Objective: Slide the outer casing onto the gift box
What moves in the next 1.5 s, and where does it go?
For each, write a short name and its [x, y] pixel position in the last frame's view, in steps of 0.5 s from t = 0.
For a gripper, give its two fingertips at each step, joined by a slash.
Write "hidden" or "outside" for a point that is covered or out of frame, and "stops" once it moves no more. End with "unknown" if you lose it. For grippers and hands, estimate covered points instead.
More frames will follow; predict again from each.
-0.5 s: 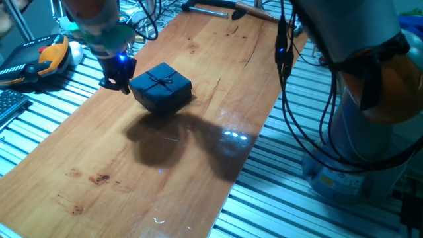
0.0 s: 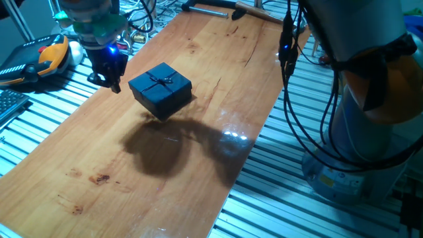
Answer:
gripper: [116, 91]/[116, 91] [119, 89]/[119, 89] [121, 87]/[121, 87] [121, 82]/[121, 82]

